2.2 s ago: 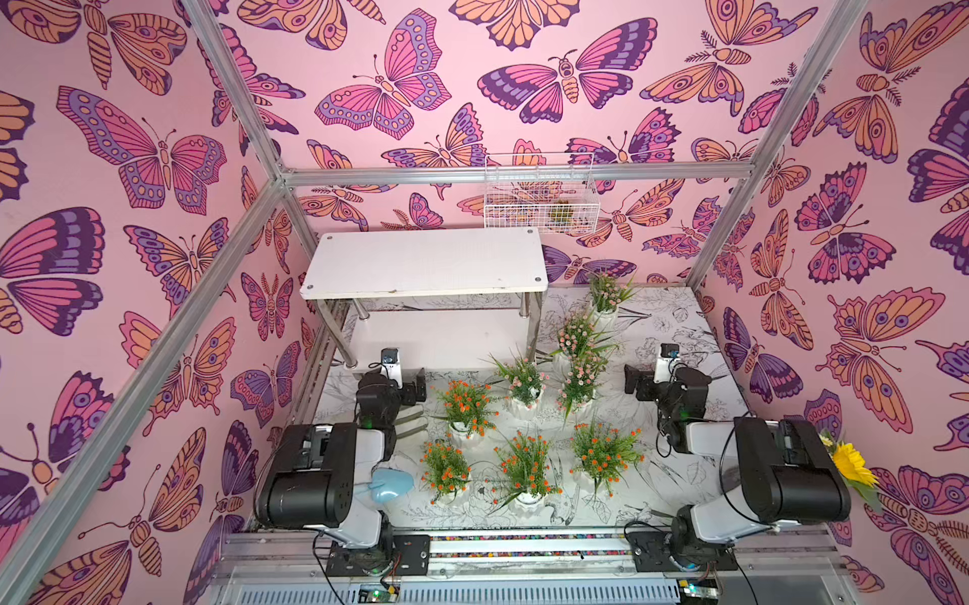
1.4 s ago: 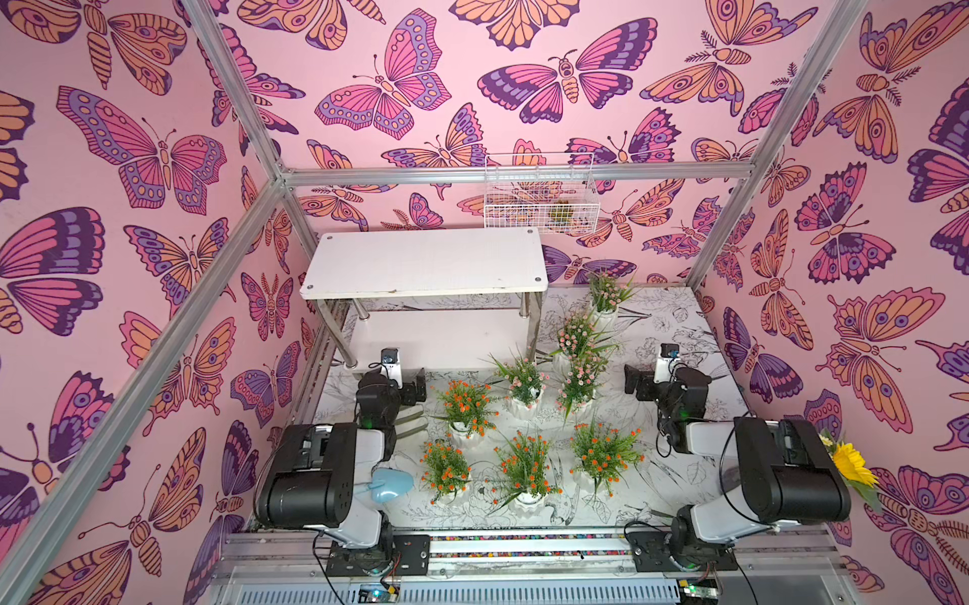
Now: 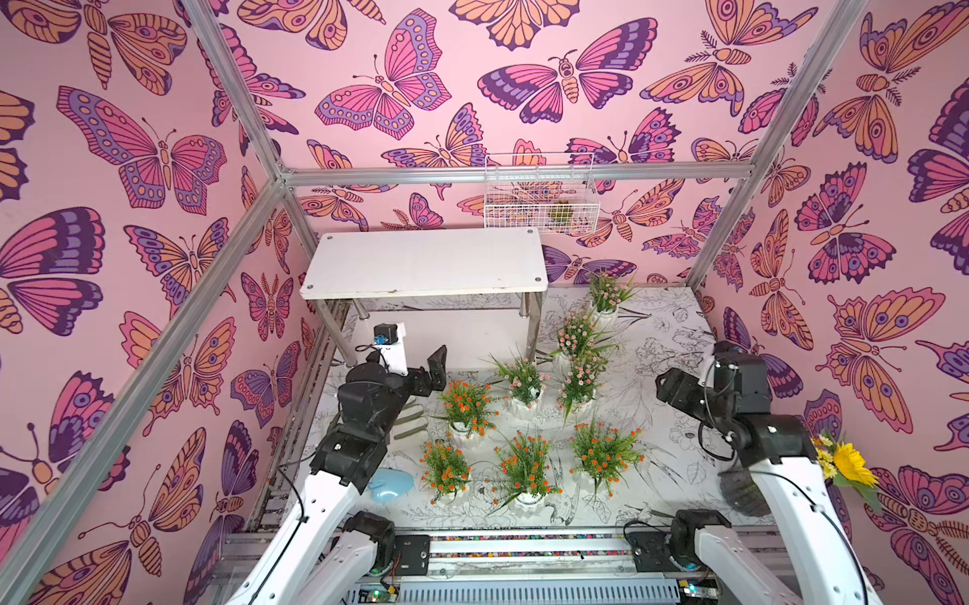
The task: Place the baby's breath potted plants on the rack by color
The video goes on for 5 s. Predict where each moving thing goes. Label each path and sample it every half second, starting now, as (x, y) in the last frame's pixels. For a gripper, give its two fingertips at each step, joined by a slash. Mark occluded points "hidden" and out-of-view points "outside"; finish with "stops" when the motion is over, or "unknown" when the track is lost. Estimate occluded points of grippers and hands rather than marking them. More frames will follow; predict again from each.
orange-flowered plant in white pot: (601, 458) (601, 458) (601, 458) (601, 458) (600, 458) (598, 457) (596, 454) (597, 440) (605, 413) (614, 384) (611, 384)
robot's left gripper: (402, 344)/(444, 347) (423, 343)/(464, 349) (435, 342)/(477, 350) (438, 341)/(481, 350) (436, 342)/(479, 351) (436, 342)/(479, 352) (438, 345)/(480, 355) (459, 351)/(498, 367) (495, 364)/(530, 394) (545, 376)/(574, 418) (583, 384)/(610, 429)
robot's right gripper: (657, 379)/(688, 395) (664, 430)/(691, 447) (649, 469)/(670, 483) (623, 475)/(643, 480) (617, 462)/(631, 466) (612, 459)/(618, 461) (610, 458)/(613, 459) (615, 450)/(617, 450) (627, 408)/(629, 408) (630, 387)/(632, 387) (623, 388)/(625, 388)

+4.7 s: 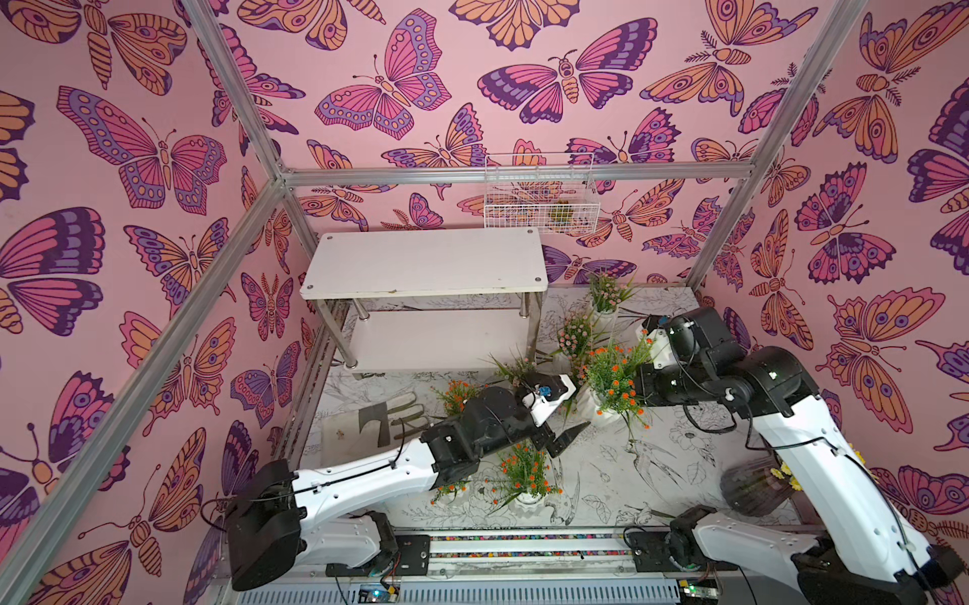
orange-flowered plant in white pot: (613, 384) (610, 384) (609, 384) (602, 378) (588, 365) (542, 311) (487, 272) (429, 238) (369, 226) (330, 227) (323, 224)
robot's left gripper: (561, 380)/(589, 423) (588, 379)/(616, 423) (594, 377)/(622, 419) (589, 380)/(616, 418) (565, 370)/(594, 406) (518, 317)/(556, 346) (462, 285)/(505, 302) (410, 260)/(457, 268) (356, 255)/(401, 252) (318, 257)/(362, 249) (315, 253)/(358, 244)
robot's right gripper: (626, 388)/(628, 388) (623, 388)/(625, 388) (620, 388)/(623, 388) (616, 385)/(622, 385) (637, 378)/(650, 380) (637, 402)/(650, 404) stops

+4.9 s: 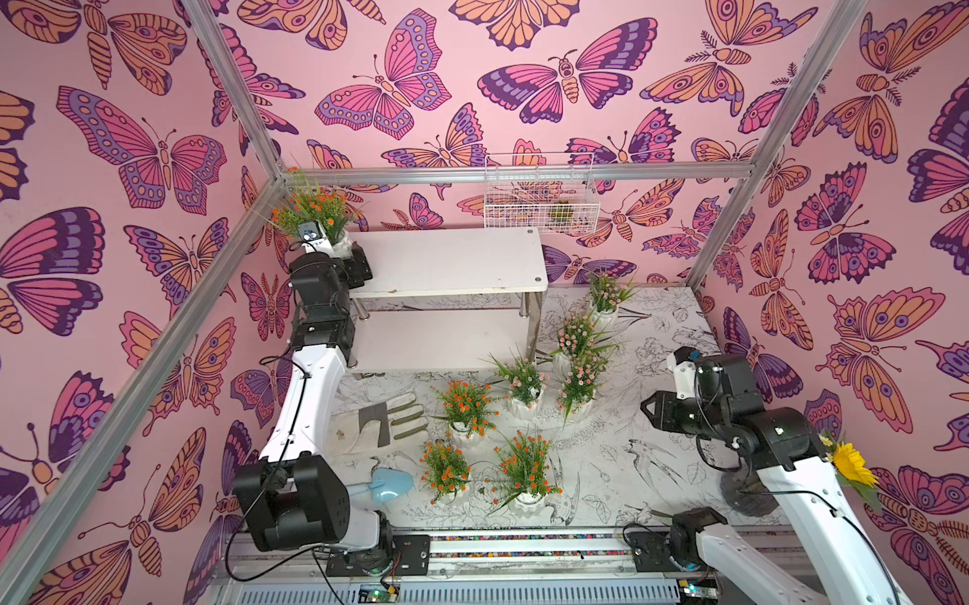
robot's left gripper: (313, 255)/(356, 245) (320, 250)/(362, 242) (320, 250)/(366, 242) (306, 247)/(357, 240) (323, 284)/(374, 277) (413, 331)/(455, 338) (481, 372)/(515, 394) (487, 383)/(521, 407) (468, 387)/(504, 407) (466, 391)/(502, 410) (463, 394)/(499, 413)
robot's right gripper: (641, 406)/(655, 408) (641, 405)/(656, 407) (641, 405)/(656, 407) (639, 405)/(657, 408) (628, 411)/(645, 414) (604, 430)/(620, 431) (575, 448)/(591, 445) (558, 458)/(571, 455) (544, 473)/(556, 470) (543, 479)/(553, 476) (538, 477)/(542, 476)

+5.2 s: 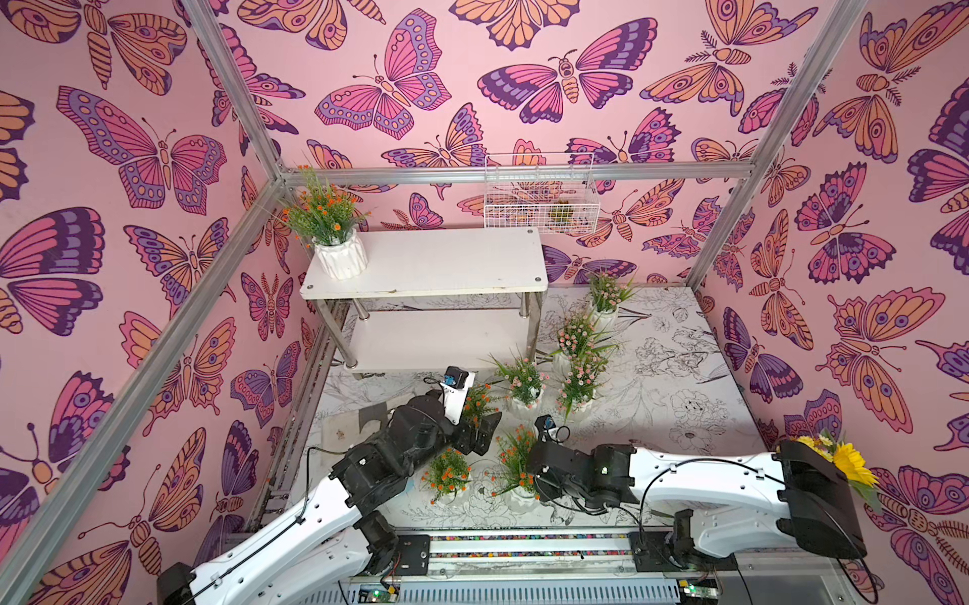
orange-flowered plant in white pot: (522, 467) (555, 432) (578, 403) (576, 391) (574, 384) (570, 381) (566, 377) (545, 355) (521, 328) (491, 299) (451, 258)
robot's left gripper: (462, 394)/(500, 414) (464, 394)/(501, 416) (491, 371)/(525, 404) (529, 382)/(556, 424) (545, 387)/(572, 428) (558, 385)/(585, 425) (556, 385)/(583, 421) (539, 378)/(570, 411) (515, 344)/(552, 373) (474, 312)/(516, 334) (436, 274)/(483, 288)
robot's right gripper: (539, 474)/(541, 474) (572, 448)/(574, 447) (595, 404)/(597, 403) (590, 398)/(592, 398) (584, 395)/(586, 395) (580, 393)/(582, 392) (577, 391)/(580, 390) (590, 377)/(599, 375) (617, 392)/(626, 391) stops

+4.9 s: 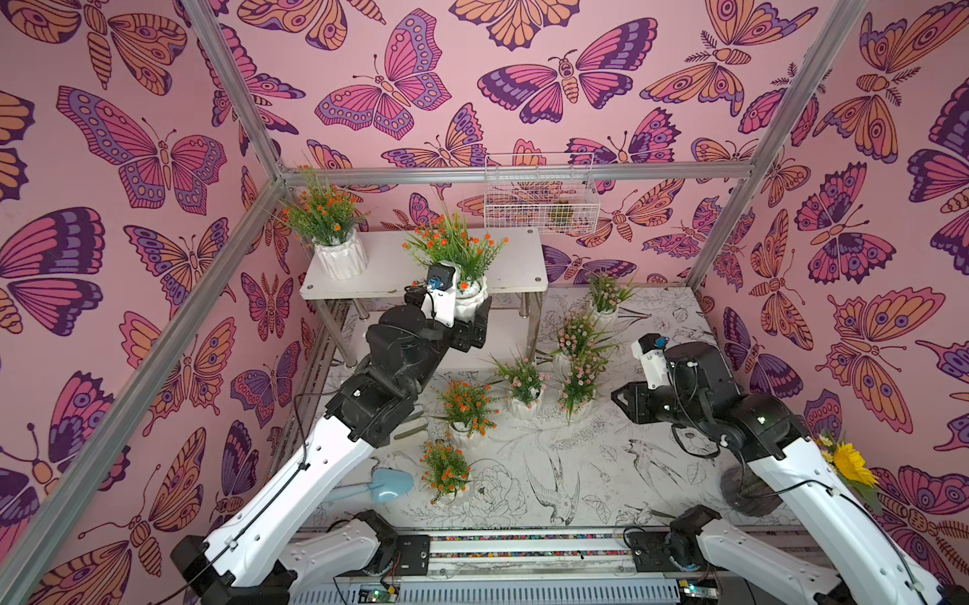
orange-flowered plant in white pot: (457, 265) (424, 233) (403, 228) (393, 224) (393, 222) (394, 222) (394, 229) stops
robot's left gripper: (443, 283)/(489, 298) (412, 258)/(458, 262) (391, 256)/(433, 253) (382, 252)/(424, 246) (383, 247)/(425, 240) (382, 245)/(426, 237) (368, 249)/(416, 240) (394, 289)/(441, 285) (433, 326)/(477, 330) (445, 357)/(486, 367) (437, 393)/(475, 402)
robot's right gripper: (612, 396)/(622, 395) (615, 399)/(625, 398) (615, 402)/(625, 401) (615, 403)/(625, 402) (615, 404)/(625, 403) (615, 405)/(626, 404) (613, 403)/(624, 402) (605, 405)/(617, 404) (579, 412)/(590, 410) (541, 436)/(552, 433) (510, 456)/(521, 452)

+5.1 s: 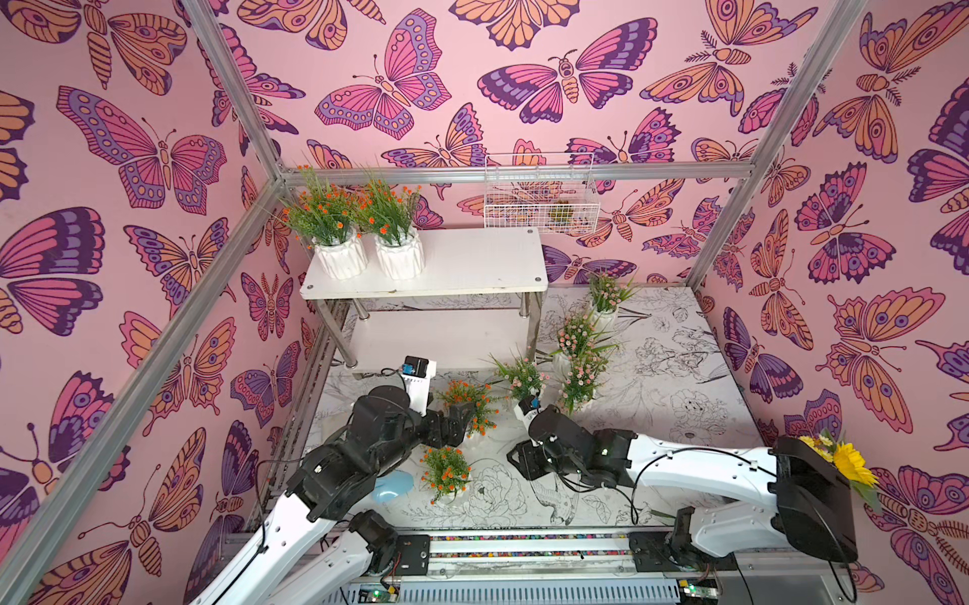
small orange-flowered plant in white pot: (447, 472) (447, 472) (448, 474) (448, 475) (450, 474) (466, 466) (501, 446) (552, 418) (573, 391) (565, 390) (564, 391)
robot's left gripper: (434, 396)/(472, 405) (421, 412)/(460, 419) (417, 416)/(456, 422) (417, 419)/(455, 426) (416, 420)/(455, 426) (415, 418)/(455, 424) (430, 405)/(469, 412) (459, 382)/(495, 397) (499, 384)/(532, 413) (535, 391)/(564, 430) (545, 385)/(576, 422)
robot's right gripper: (508, 458)/(519, 453) (482, 465)/(492, 460) (470, 469)/(479, 464) (464, 467)/(472, 463) (463, 465)/(465, 464) (478, 464)/(480, 463) (514, 443)/(516, 442) (564, 416)/(566, 416) (585, 392)/(587, 392) (574, 391)/(576, 390) (571, 391)/(573, 391)

